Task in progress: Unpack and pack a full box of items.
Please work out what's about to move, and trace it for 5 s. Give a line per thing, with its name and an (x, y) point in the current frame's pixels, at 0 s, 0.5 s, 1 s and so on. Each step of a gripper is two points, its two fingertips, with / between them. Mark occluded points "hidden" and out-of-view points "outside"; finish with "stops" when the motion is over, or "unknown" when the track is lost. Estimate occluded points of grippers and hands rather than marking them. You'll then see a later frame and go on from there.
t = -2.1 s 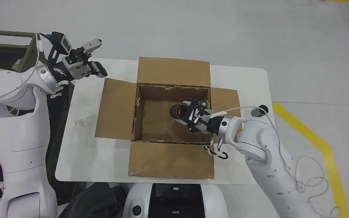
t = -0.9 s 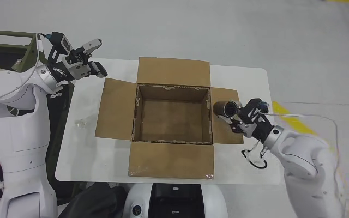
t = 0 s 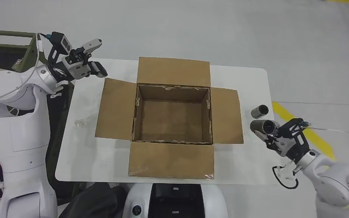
wide metal cylinder: (262, 126) (262, 132) (258, 136) (258, 137) (256, 139) (256, 139) (256, 139) (256, 139) (256, 139) (259, 135) (252, 125)
robot's right gripper: (255, 130)/(264, 124) (255, 136)/(264, 131) (251, 138)/(260, 134) (251, 140)/(260, 137) (247, 141)/(262, 136) (252, 146)/(278, 137) (249, 147)/(275, 137) (245, 142)/(268, 133) (249, 139)/(259, 135) (252, 137)/(263, 132) (256, 122)/(269, 118)

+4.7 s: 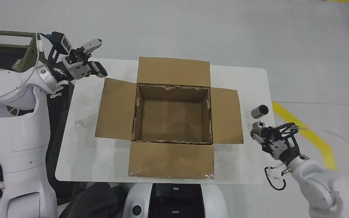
wide metal cylinder: (261, 133) (246, 120) (230, 107) (198, 107) (179, 110) (178, 110) (170, 109) (158, 109) (154, 111) (155, 113) (156, 114)
robot's right gripper: (253, 134)/(265, 129) (250, 116)/(264, 109) (226, 109)/(240, 99) (189, 112)/(199, 100) (173, 115)/(182, 103) (173, 115)/(182, 103) (163, 117)/(170, 104) (152, 116)/(158, 105) (149, 118)/(155, 107) (148, 121)/(158, 104) (146, 119)/(157, 99)

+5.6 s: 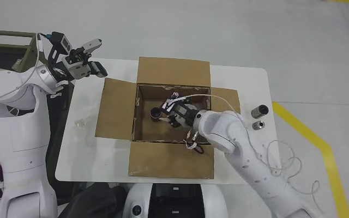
robot's right gripper: (159, 122)/(176, 97) (182, 120)/(206, 97) (205, 122)/(231, 103) (219, 121)/(247, 106) (224, 121)/(253, 108) (224, 121)/(253, 108) (232, 121)/(262, 111) (252, 122)/(280, 118) (251, 123)/(276, 122) (248, 124)/(271, 123) (253, 123)/(263, 122)

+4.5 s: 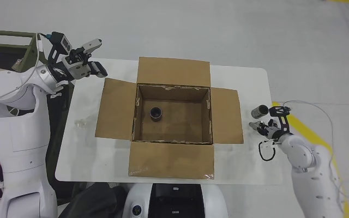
small silver cylinder: (258, 125) (263, 124) (267, 123) (267, 120) (250, 108) (216, 108) (196, 112) (189, 113) (171, 113) (168, 114) (168, 115)
robot's right gripper: (248, 124)/(271, 123) (253, 123)/(263, 122) (260, 122)/(266, 122) (268, 118)/(276, 117) (248, 106)/(257, 103) (209, 107)/(217, 102) (191, 114)/(197, 107) (189, 114)/(195, 107) (166, 116)/(171, 109) (164, 116)/(168, 109) (163, 117)/(167, 111)

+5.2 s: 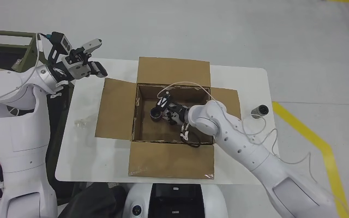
robot's right gripper: (164, 117)/(167, 111) (162, 120)/(170, 108) (161, 116)/(170, 103) (170, 115)/(182, 101) (198, 111)/(216, 98) (218, 115)/(245, 102) (219, 115)/(246, 102) (221, 115)/(250, 102) (248, 111)/(276, 107) (251, 110)/(277, 108) (250, 107)/(277, 108)

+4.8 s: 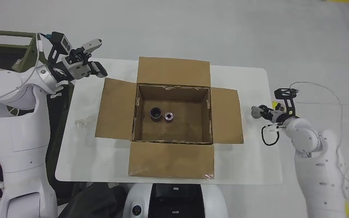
tall metal cylinder: (260, 112) (260, 112) (260, 112) (264, 111) (267, 106) (253, 102) (225, 106) (199, 114) (189, 114) (187, 113) (185, 114)
robot's right gripper: (251, 108)/(278, 107) (249, 108)/(274, 108) (252, 107)/(266, 108) (257, 106)/(268, 107) (262, 103)/(275, 101) (248, 98)/(264, 93) (214, 107)/(227, 96) (189, 117)/(199, 105) (181, 118)/(191, 106) (179, 113)/(188, 103) (177, 113)/(186, 104)

